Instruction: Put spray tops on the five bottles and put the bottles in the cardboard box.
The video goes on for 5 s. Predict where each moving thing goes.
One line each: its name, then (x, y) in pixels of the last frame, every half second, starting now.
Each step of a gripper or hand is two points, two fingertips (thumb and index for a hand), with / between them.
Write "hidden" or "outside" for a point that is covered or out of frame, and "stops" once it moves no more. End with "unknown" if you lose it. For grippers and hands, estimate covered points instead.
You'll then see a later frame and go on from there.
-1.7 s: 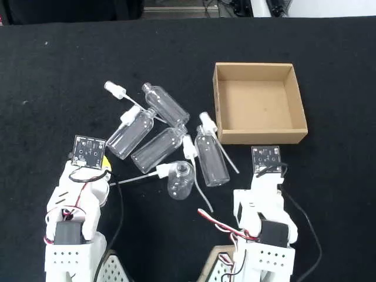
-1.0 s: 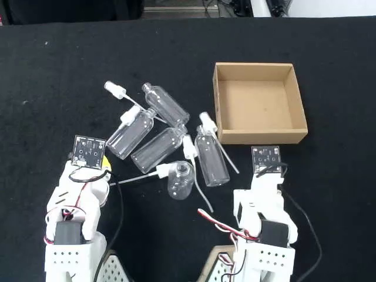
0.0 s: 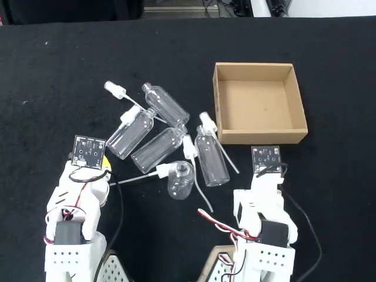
clear plastic bottle: (180, 180) (180, 180) (180, 180) (180, 180) (180, 180) (180, 180) (180, 180) (180, 180) (180, 180) (190, 173) (200, 166)
right gripper: (258, 167)/(265, 167) (272, 155)/(278, 154) (285, 142)/(291, 141) (251, 158)/(266, 146) (218, 175)/(240, 151) (184, 192)/(215, 156) (175, 188)/(207, 154) (168, 184)/(206, 153) (169, 182)/(199, 158) (178, 175)/(204, 155) (187, 168)/(210, 153)

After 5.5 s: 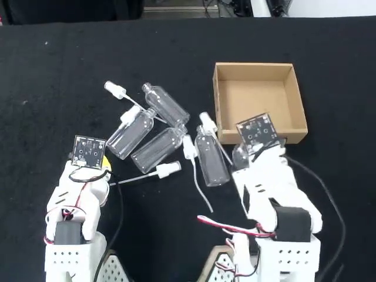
clear plastic bottle: (244, 162) (194, 162) (262, 176) (307, 190) (330, 197) (314, 182) (254, 159) (175, 150) (163, 156) (166, 161) (167, 162)
left gripper: (96, 155)/(103, 155) (96, 155)/(103, 155) (96, 155)/(103, 155) (96, 155)/(103, 155) (96, 155)/(103, 155) (96, 155)/(103, 155) (96, 155)/(103, 155) (98, 155)/(105, 155) (97, 156)/(104, 156) (74, 162)/(81, 162) (84, 136)/(99, 128)
right gripper: (233, 158)/(257, 150) (180, 164)/(203, 150) (250, 169)/(274, 171) (298, 177)/(318, 189) (322, 181)/(341, 198) (305, 169)/(326, 182) (242, 155)/(265, 154) (161, 156)/(184, 139) (151, 163)/(172, 145) (152, 166)/(176, 149) (153, 167)/(176, 150)

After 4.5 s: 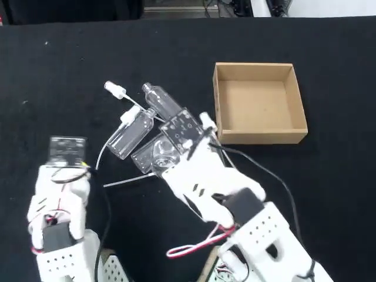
white spray top with tube: (130, 99) (130, 99) (130, 99) (130, 99) (130, 99) (126, 109) (97, 108) hidden hidden hidden hidden
white spray top with tube: (118, 130) (118, 130) (118, 130) (118, 130) (118, 130) (103, 148) (94, 158) stops
left gripper: (74, 162)/(81, 162) (84, 136)/(99, 128) (95, 110)/(117, 95) (103, 95)/(128, 76) (107, 96)/(125, 78) (105, 100)/(116, 89) (77, 96)/(87, 88) (41, 91)/(52, 85) (20, 89)/(31, 84) outside outside
hand on the left: outside outside outside (32, 274)/(63, 250) (44, 280)/(67, 261) outside (1, 272)/(14, 274) outside outside outside outside

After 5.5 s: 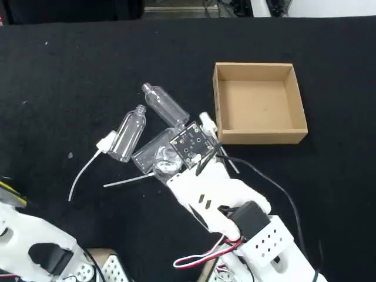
white spray top with tube: hidden hidden hidden hidden hidden (102, 80) (125, 87) (164, 98) (167, 101) (163, 93) (168, 103)
left gripper: outside outside outside outside (29, 107)/(41, 106) (62, 75)/(81, 72) (109, 60)/(134, 59) (153, 70)/(177, 73) (157, 75)/(180, 78) (150, 65)/(176, 68) (159, 77)/(182, 81)

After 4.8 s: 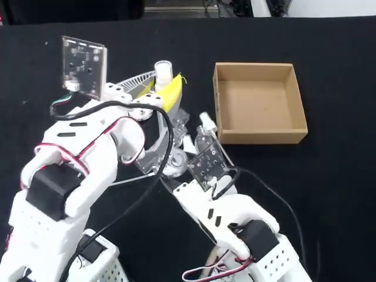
clear plastic bottle: (173, 163) (173, 164) (173, 165) (173, 165) (173, 165) (173, 165) (173, 165) (189, 152) (218, 121) (242, 88) (243, 79)
white spray top with tube: (167, 98) (170, 110) (172, 121) (173, 132) (174, 143) (175, 147) (175, 147) (192, 139) (222, 110) (246, 71) (247, 61)
left gripper: (157, 70)/(180, 74) (163, 86)/(185, 92) (164, 96)/(188, 104) (163, 103)/(189, 112) (162, 109)/(190, 120) (167, 106)/(195, 118) (173, 95)/(202, 106) (123, 91)/(152, 95) (77, 109)/(102, 106) (86, 135)/(103, 131) (85, 136)/(100, 130)
right gripper: (157, 173)/(183, 152) (157, 174)/(182, 153) (157, 175)/(182, 153) (157, 175)/(182, 153) (157, 175)/(182, 153) (157, 175)/(182, 153) (157, 175)/(182, 153) (174, 159)/(199, 142) (204, 123)/(231, 114) (229, 89)/(255, 84) (232, 81)/(256, 77)

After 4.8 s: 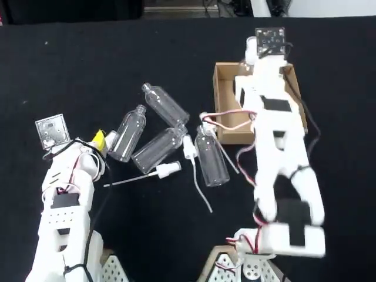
clear plastic bottle: (246, 79) (240, 78) (235, 76) (231, 75) (229, 76) (229, 76) (229, 76) (229, 75) (228, 76) stops
white spray top with tube: (250, 61) (244, 60) (238, 58) (233, 57) (231, 58) (231, 58) (231, 58) (232, 58) (230, 59) stops
right gripper: (234, 82)/(258, 78) (230, 80)/(253, 76) (225, 79)/(247, 75) (221, 78)/(243, 74) (219, 79)/(241, 75) (219, 80)/(241, 75) (217, 80)/(243, 75) (215, 81)/(246, 74) (214, 82)/(246, 75) (213, 84)/(247, 75) (212, 86)/(247, 76)

